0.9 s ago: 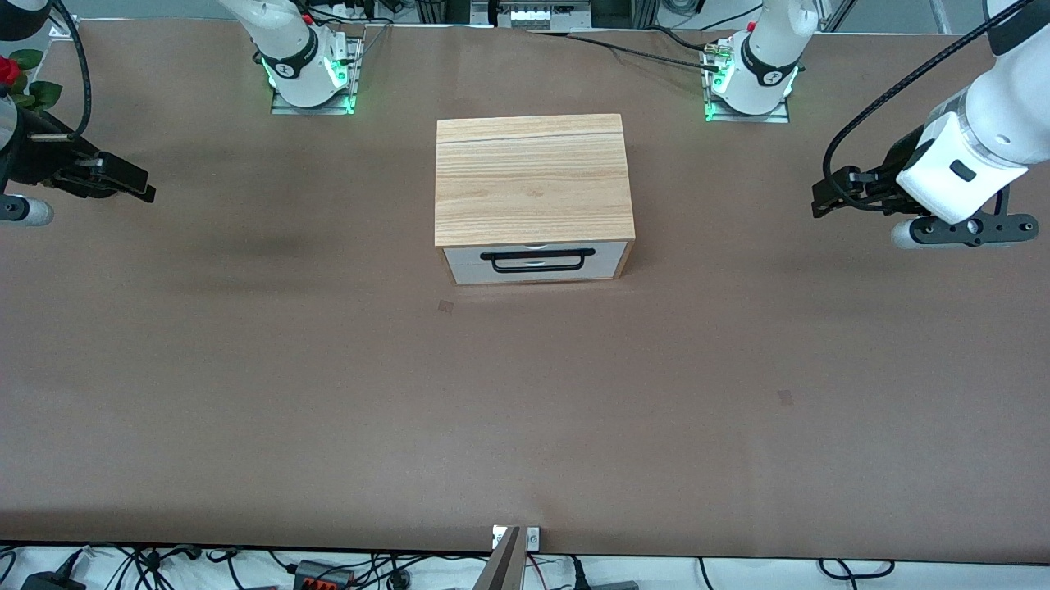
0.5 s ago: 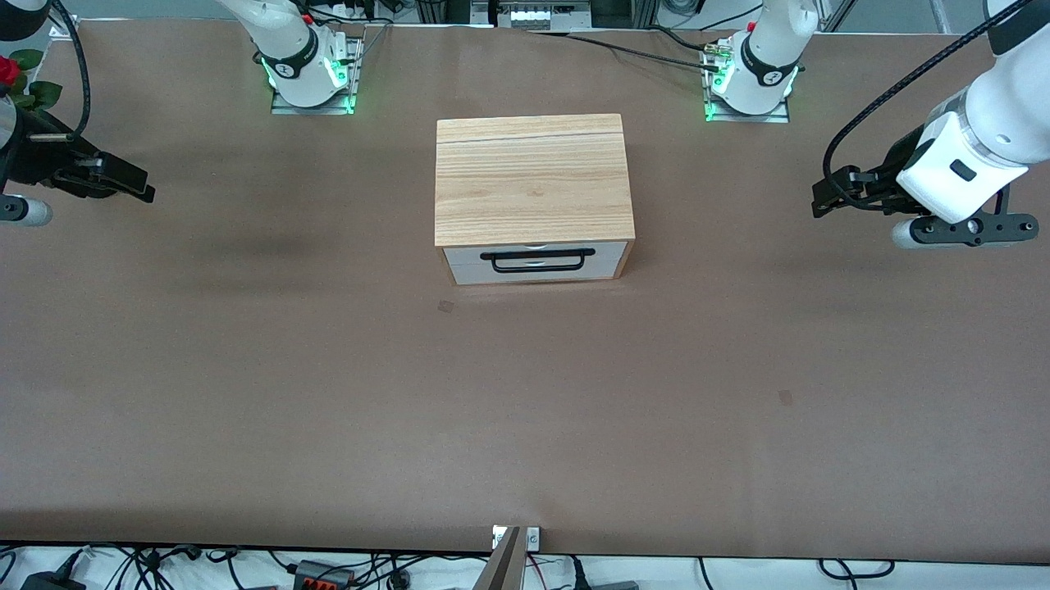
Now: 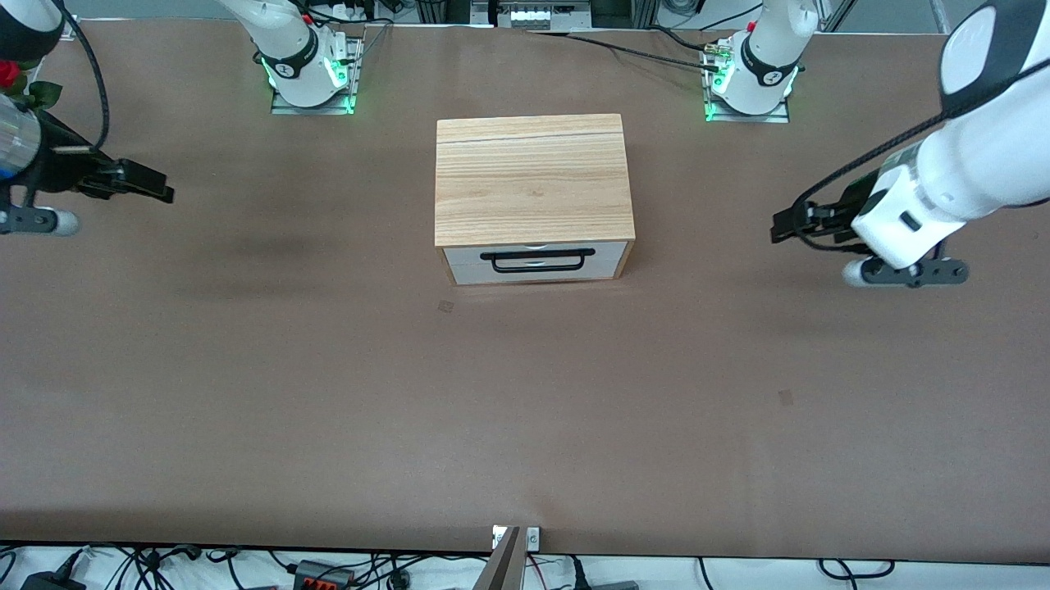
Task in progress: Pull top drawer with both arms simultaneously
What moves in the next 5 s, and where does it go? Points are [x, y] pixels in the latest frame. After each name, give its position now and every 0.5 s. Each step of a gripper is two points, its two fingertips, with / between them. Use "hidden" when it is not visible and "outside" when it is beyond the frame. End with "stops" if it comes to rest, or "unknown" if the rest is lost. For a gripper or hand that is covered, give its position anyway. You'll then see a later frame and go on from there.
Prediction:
wooden drawer with white front and black handle: [535, 202] [535, 202] [535, 202] [535, 202] [535, 202] [535, 202] [535, 202] [535, 202] [535, 205] [535, 221] [534, 236]
robot's left gripper: [775, 235]/[832, 236] [674, 258]/[714, 269] [618, 284]/[634, 292] [592, 265]/[602, 283] [576, 262]/[582, 275] [566, 256]/[570, 265] [566, 259]/[568, 262] [566, 260]/[567, 263] [566, 264]/[567, 267] [567, 281]/[569, 284] [571, 299]/[572, 302]
robot's right gripper: [112, 194]/[169, 197] [237, 212]/[273, 209] [363, 252]/[381, 241] [455, 276]/[463, 261] [495, 278]/[503, 261] [499, 276]/[505, 262] [503, 272]/[506, 264] [505, 269]/[506, 264] [505, 273]/[506, 268] [505, 290]/[506, 285] [503, 309]/[504, 304]

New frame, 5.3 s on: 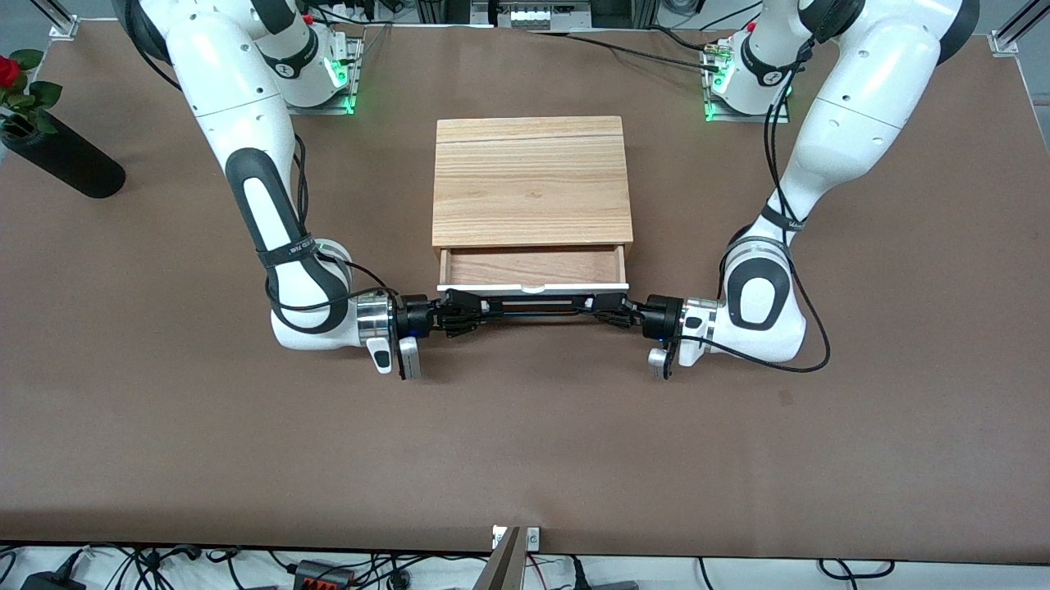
robot's left gripper: [572, 303]/[573, 307] [576, 306]/[577, 309] [587, 312]/[591, 323] [601, 316]/[609, 338] [633, 313]/[652, 338] [701, 280]/[740, 310] [781, 244]/[837, 263] [802, 243]/[862, 244] [801, 219]/[860, 220] stops
robot's right gripper: [501, 312]/[502, 307] [479, 331]/[481, 322] [468, 342]/[472, 317] [452, 340]/[460, 313] [401, 333]/[422, 303] [319, 312]/[356, 279] [249, 291]/[294, 259] [152, 255]/[210, 237] [95, 240]/[159, 229] [91, 232]/[151, 228] [83, 197]/[145, 198]

